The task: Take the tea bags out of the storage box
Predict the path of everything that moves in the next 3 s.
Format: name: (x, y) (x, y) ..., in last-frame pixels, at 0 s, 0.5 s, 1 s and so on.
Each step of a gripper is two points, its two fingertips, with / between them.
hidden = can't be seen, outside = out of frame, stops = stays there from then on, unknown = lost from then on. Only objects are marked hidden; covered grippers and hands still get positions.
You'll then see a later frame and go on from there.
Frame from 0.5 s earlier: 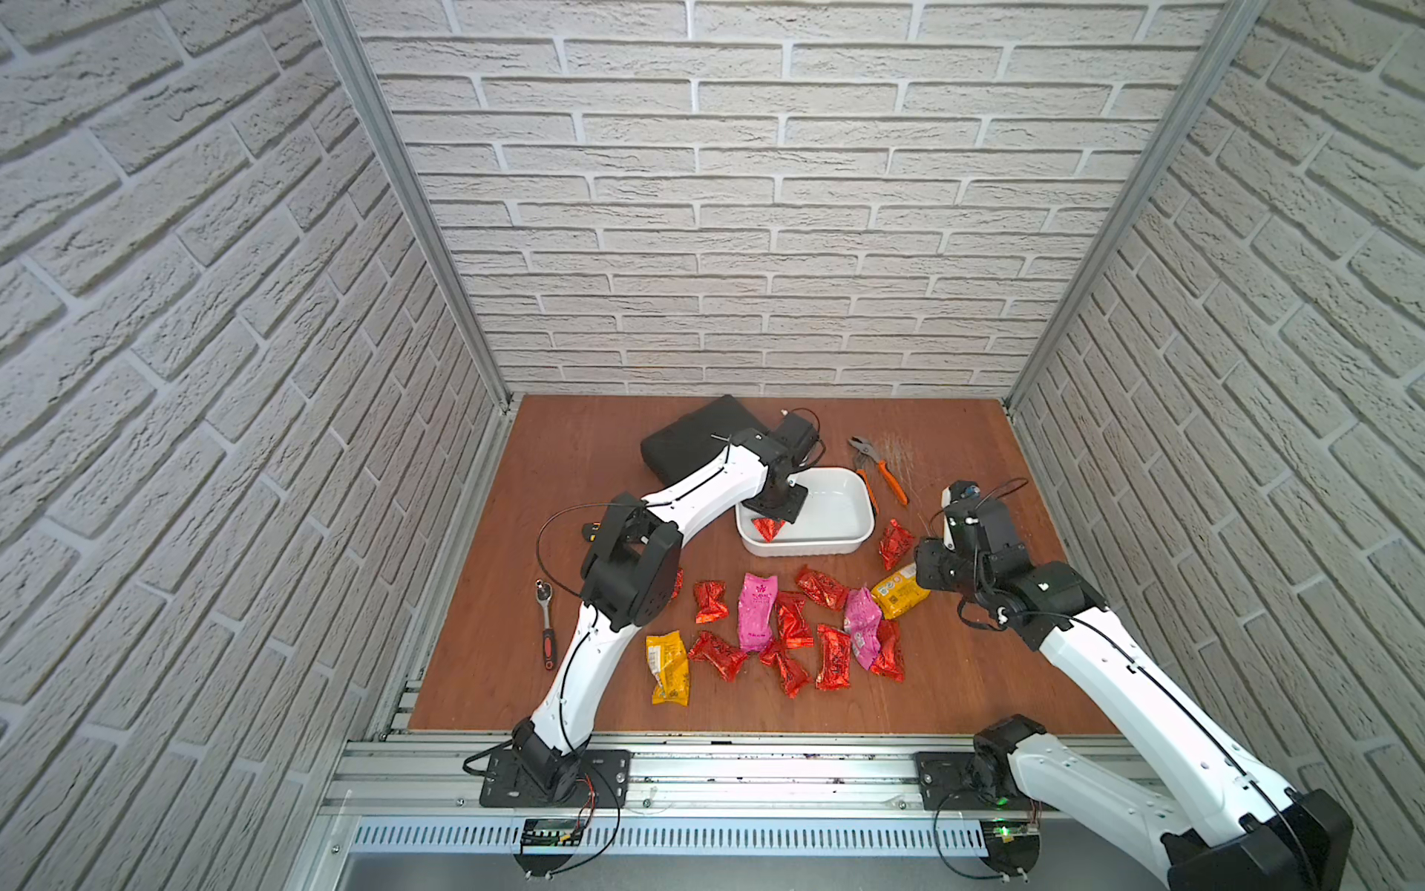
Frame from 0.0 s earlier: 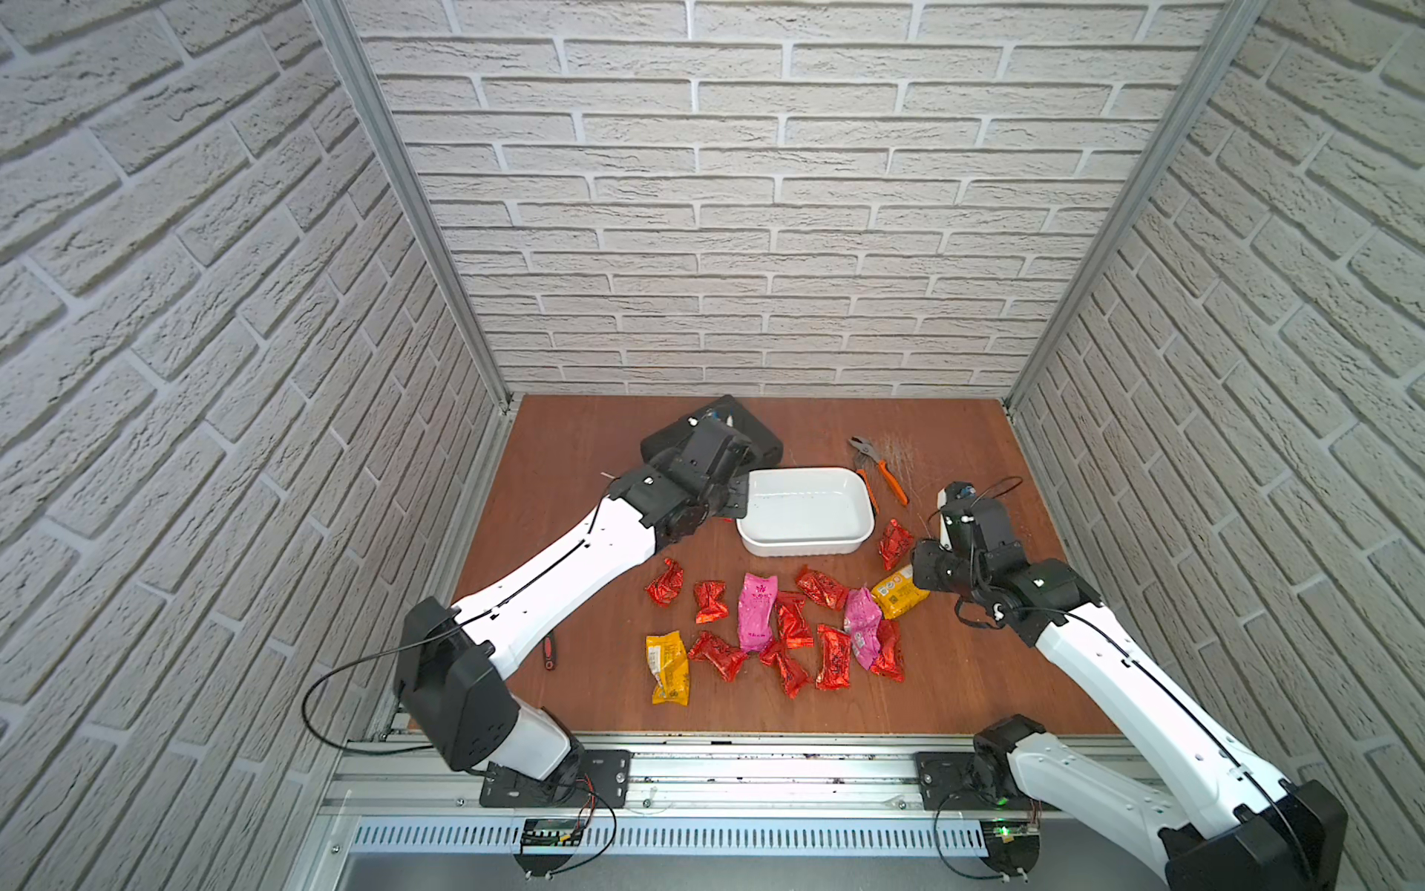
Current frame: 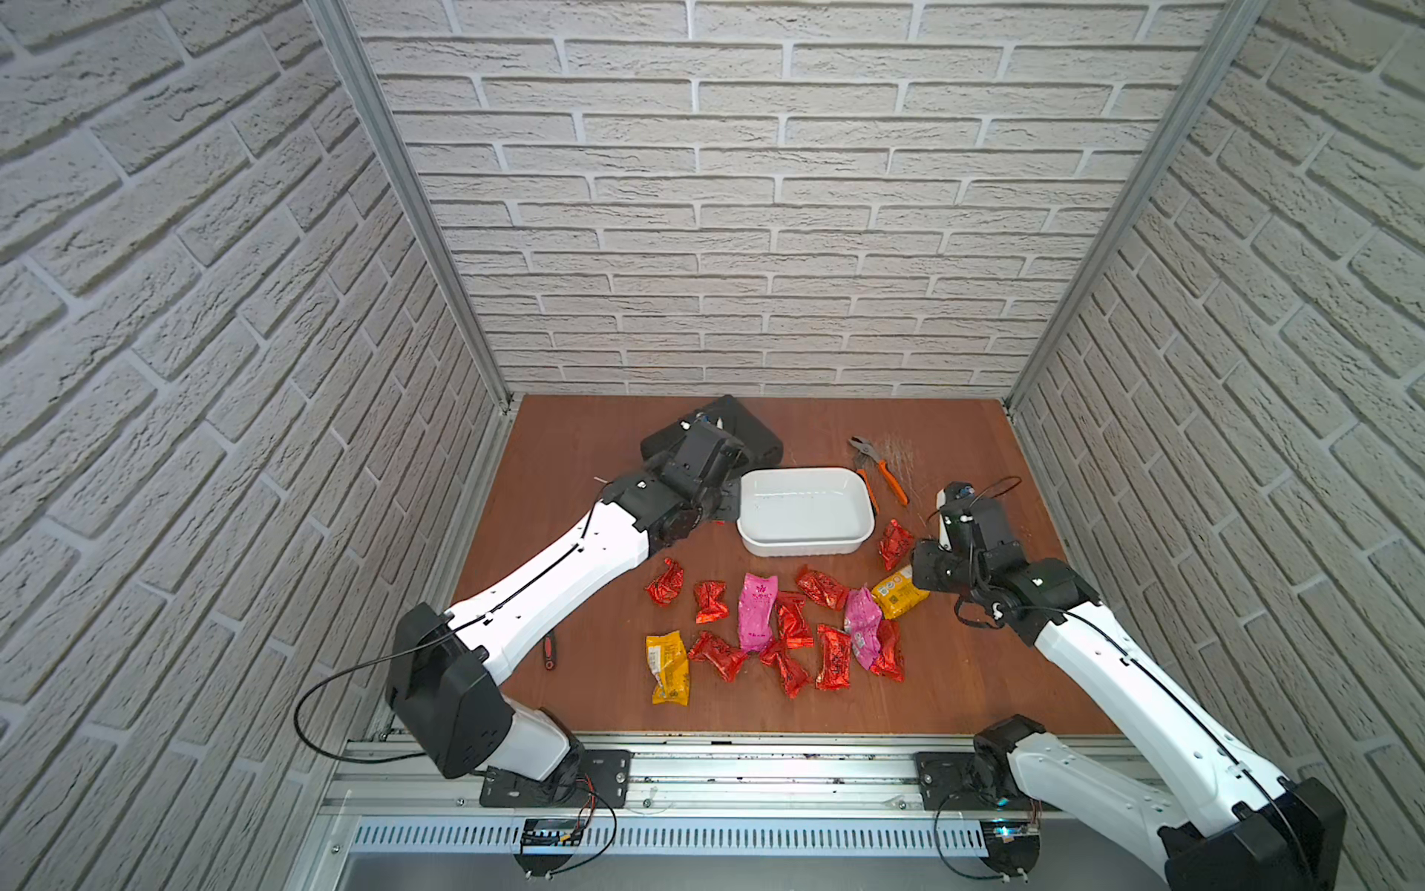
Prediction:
robot's left gripper: (719, 485)/(720, 485) (709, 529)/(710, 529) (673, 513)/(712, 504) (531, 533)/(588, 518) (538, 535)/(593, 531) (533, 531)/(586, 527) (530, 526)/(584, 521)
robot's right gripper: (912, 554)/(938, 558) (908, 557)/(934, 560) (918, 549)/(945, 552) (928, 537)/(975, 542) (911, 529)/(954, 528) stops

